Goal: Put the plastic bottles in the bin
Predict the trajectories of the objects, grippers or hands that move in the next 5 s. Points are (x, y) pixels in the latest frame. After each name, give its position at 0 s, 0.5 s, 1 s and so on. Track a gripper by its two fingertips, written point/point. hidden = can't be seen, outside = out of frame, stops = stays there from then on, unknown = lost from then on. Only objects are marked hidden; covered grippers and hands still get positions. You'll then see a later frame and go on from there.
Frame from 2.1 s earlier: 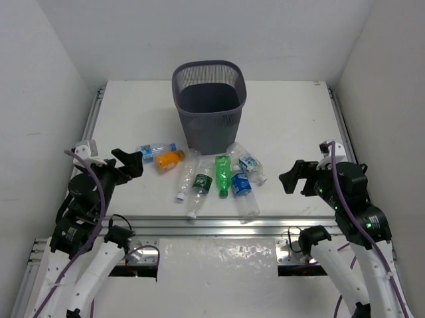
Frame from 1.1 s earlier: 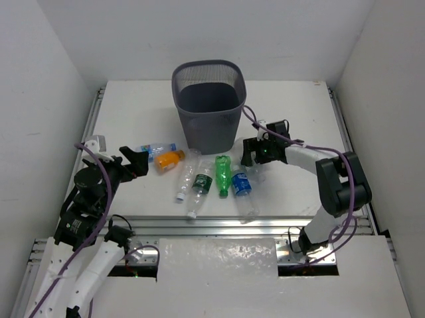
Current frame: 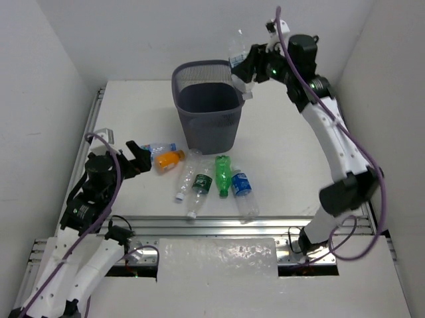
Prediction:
clear bottle with blue, green and white label: (240, 65) (212, 123) (211, 124) (211, 124) (211, 124) hidden hidden hidden hidden hidden hidden
large clear bottle with dark blue label: (244, 192) (244, 192) (246, 189) (245, 184) (226, 179) (212, 138) (208, 100) (211, 107) (211, 119) stops
green plastic bottle: (223, 175) (223, 175) (223, 175) (223, 175) (223, 175) (223, 175) (223, 175) (223, 175) (223, 175) (227, 174) (233, 172)
robot's left gripper: (126, 157)/(150, 151) (130, 156)/(154, 148) (133, 158)/(156, 152) (169, 157)/(185, 158) (216, 162)/(224, 172) (229, 151)/(235, 155) (178, 47)/(200, 43) (193, 89)/(222, 88) (211, 168)/(232, 171) (222, 176)/(236, 177) (232, 173)/(243, 177)
robot's right gripper: (234, 69)/(245, 66) (231, 75)/(252, 72) (242, 201)/(261, 194) (250, 193)/(257, 191) (227, 195)/(230, 190) (220, 195)/(226, 179) (235, 175)/(254, 167) (251, 179)/(273, 173) (263, 183)/(286, 178) (262, 186)/(284, 181) (254, 178)/(277, 175)

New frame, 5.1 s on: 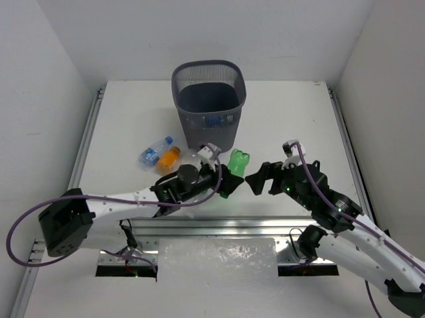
green plastic bottle: (234, 172) (239, 160) (234, 116) (214, 89) (206, 106) stops
small bottle with blue cap and light blue label: (154, 152) (154, 152) (154, 152) (155, 152) (155, 152) (155, 152) (152, 152) (154, 145) (164, 145) (178, 151) (190, 134)
robot's left gripper: (234, 173)/(243, 179) (238, 174)/(244, 187) (174, 154)/(197, 149) (128, 150)/(146, 132) (145, 139)/(167, 130) (138, 136)/(160, 137) (143, 150)/(161, 151) (136, 149)/(142, 148) (167, 148)/(170, 151) (173, 152)/(175, 156) (147, 131)/(166, 135)
robot's right gripper: (246, 177)/(267, 172) (230, 173)/(237, 168) (227, 84)/(243, 77) (206, 74)/(229, 64) (230, 101)/(254, 88) (232, 133)/(252, 120) (229, 135)/(249, 121) (224, 139)/(241, 125) (183, 151)/(186, 132) (159, 144)/(164, 134) (178, 105)/(184, 99)

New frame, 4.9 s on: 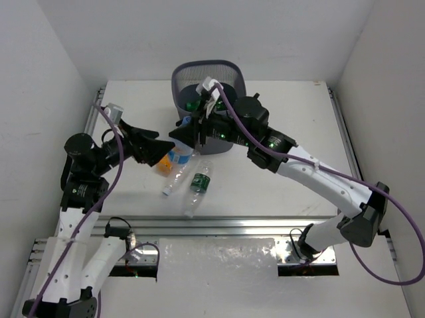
small bottle with blue cap and light blue label: (182, 142) (212, 108) (222, 109) (219, 116) hidden hidden (218, 119) (218, 119) (218, 119) hidden hidden
orange bottle: (168, 160) (168, 160) (167, 157) (163, 144) (174, 140) (180, 142) (212, 63) (196, 108) (193, 116) stops
clear unlabelled bottle: (181, 172) (181, 172) (181, 172) (181, 172) (181, 172) (181, 172) (181, 172) (181, 172) (173, 166) (182, 146) (192, 130)
robot's left gripper: (160, 134)/(173, 143) (148, 148)/(168, 145) (158, 157)/(177, 157) (155, 163)/(168, 163) (174, 145)/(181, 154) (179, 148)/(185, 164) (155, 150)/(176, 153) (169, 175)/(187, 178) (164, 174)/(173, 175) (178, 162)/(184, 166) (184, 153)/(194, 165)
robot's right gripper: (171, 131)/(175, 124) (206, 49)/(229, 41) (217, 94)/(238, 82) (219, 121)/(236, 107) (188, 156)/(193, 138) (176, 144)/(177, 139) (208, 59)/(218, 55) (214, 101)/(236, 92) (221, 117)/(240, 105) (195, 151)/(199, 134) (183, 135)/(186, 128)

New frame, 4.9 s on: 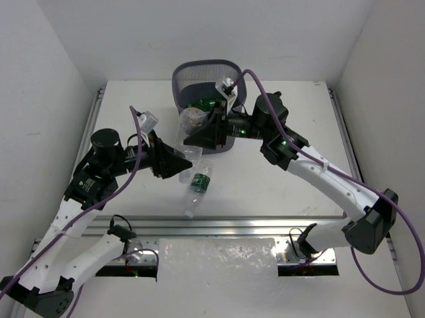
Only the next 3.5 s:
clear unlabelled bottle: (190, 143) (203, 70) (212, 93) (201, 104) stops
clear bottle with dark green label: (199, 185) (199, 185) (200, 186) (204, 184) (216, 164) (224, 133) (224, 76) (201, 105)
robot's left gripper: (187, 159)/(192, 164) (165, 157)/(185, 163) (183, 184)/(203, 188) (201, 193)/(207, 194) (217, 180)/(220, 185) (190, 161)/(210, 168) (147, 161)/(173, 162) (121, 150)/(146, 140)
robot's right gripper: (184, 138)/(186, 134) (199, 62)/(209, 57) (212, 85)/(236, 77) (232, 131)/(252, 121) (217, 175)/(222, 162) (221, 122)/(228, 115) (206, 55)/(231, 45) (254, 116)/(281, 108)

